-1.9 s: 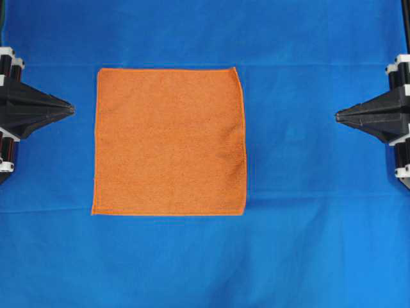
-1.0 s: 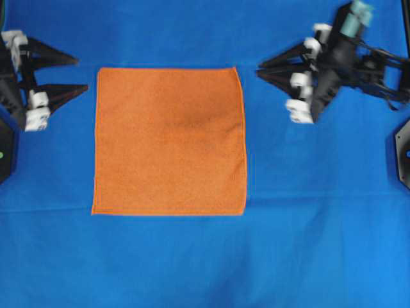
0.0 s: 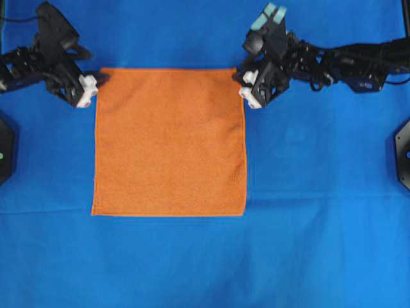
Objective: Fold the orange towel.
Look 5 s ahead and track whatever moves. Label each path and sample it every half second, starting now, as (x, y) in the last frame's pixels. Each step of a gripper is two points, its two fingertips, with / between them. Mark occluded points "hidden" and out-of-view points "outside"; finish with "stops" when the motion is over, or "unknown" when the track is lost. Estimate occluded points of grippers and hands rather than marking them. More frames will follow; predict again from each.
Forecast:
orange towel: (170, 142) (170, 142) (170, 140) (170, 142) (169, 163) (169, 173) (168, 178) stops
robot's left gripper: (93, 54)/(112, 79) (106, 74)/(107, 77) (104, 67)/(105, 69) (99, 83)/(100, 85) (98, 137)/(98, 140) (87, 198)/(87, 201) (97, 205)/(97, 208) (97, 182)/(96, 214) (98, 139)/(101, 171) (101, 130)/(106, 160) (102, 140)/(104, 153)
robot's right gripper: (229, 83)/(245, 60) (234, 76)/(240, 67) (231, 72)/(237, 64) (231, 76)/(237, 67) (231, 139)/(234, 128) (238, 198)/(239, 186) (239, 200)/(240, 188) (237, 215)/(238, 177) (233, 169)/(240, 133) (233, 160)/(242, 127) (236, 151)/(241, 136)

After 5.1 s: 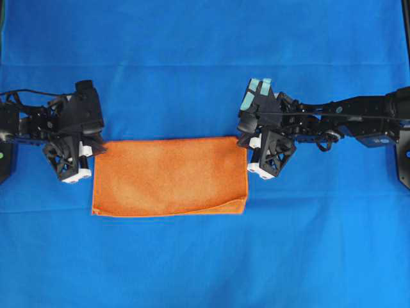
orange towel: (170, 177) (167, 174) (164, 155) (171, 141) (194, 121) (208, 109) (234, 115) (269, 126) (248, 126) (235, 126) (231, 126)
robot's left gripper: (103, 143)/(105, 151) (100, 144)/(101, 148) (86, 133)/(87, 137) (89, 136)/(90, 140) (133, 168)/(132, 173) (190, 180)/(189, 184) (238, 188)/(237, 193) (299, 201)/(298, 205) (239, 196)/(238, 200) (219, 194)/(218, 199) (223, 173)/(217, 212)
robot's right gripper: (237, 149)/(240, 138) (236, 148)/(239, 136) (239, 148)/(241, 135) (242, 133)/(245, 120) (246, 60)/(252, 49) (222, 28)/(228, 16) (245, 29)/(252, 17) (264, 42)/(270, 30) (222, 48)/(228, 37) (214, 51)/(219, 40) (209, 65)/(223, 31)

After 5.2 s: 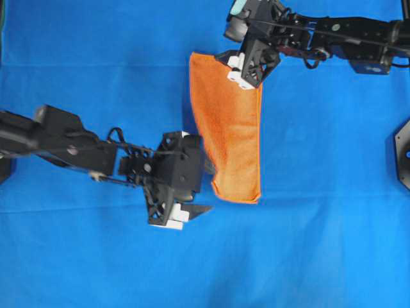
orange towel: (229, 126) (225, 127) (222, 128) (222, 128) (222, 128) (223, 128) (223, 128) (224, 127) (225, 122) (224, 130) (224, 147)
robot's left gripper: (219, 172)/(213, 211) (176, 138)/(171, 179) (127, 92)/(129, 133) (124, 92)/(126, 133) (164, 62)/(172, 99) (188, 39)/(202, 68) (191, 50)/(199, 66) (197, 63)/(198, 65) (200, 48)/(201, 51) (197, 65)/(198, 68) (193, 139)/(192, 142)
robot's right gripper: (212, 64)/(227, 29) (255, 76)/(270, 37) (295, 117)/(303, 76) (294, 118)/(302, 77) (267, 77)/(283, 43) (247, 73)/(266, 45) (253, 75)/(264, 57) (254, 72)/(260, 63) (256, 60)/(262, 51) (255, 72)/(261, 62) (258, 138)/(262, 126)

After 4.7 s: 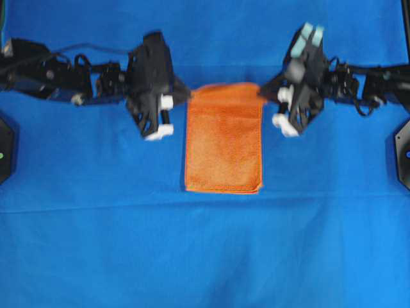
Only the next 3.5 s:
orange towel: (224, 138) (224, 154) stops
robot's left gripper: (194, 93)/(195, 96) (192, 157)/(191, 161) (193, 163)/(193, 169) (192, 150)/(189, 183) (145, 132)/(141, 170) (82, 118)/(75, 158) (64, 115)/(59, 153) (64, 115)/(59, 153)
robot's right gripper: (256, 98)/(261, 87) (259, 152)/(261, 139) (258, 166)/(261, 153) (251, 184)/(257, 148) (281, 181)/(279, 138) (333, 169)/(327, 123) (344, 166)/(340, 123) (343, 167)/(338, 124)

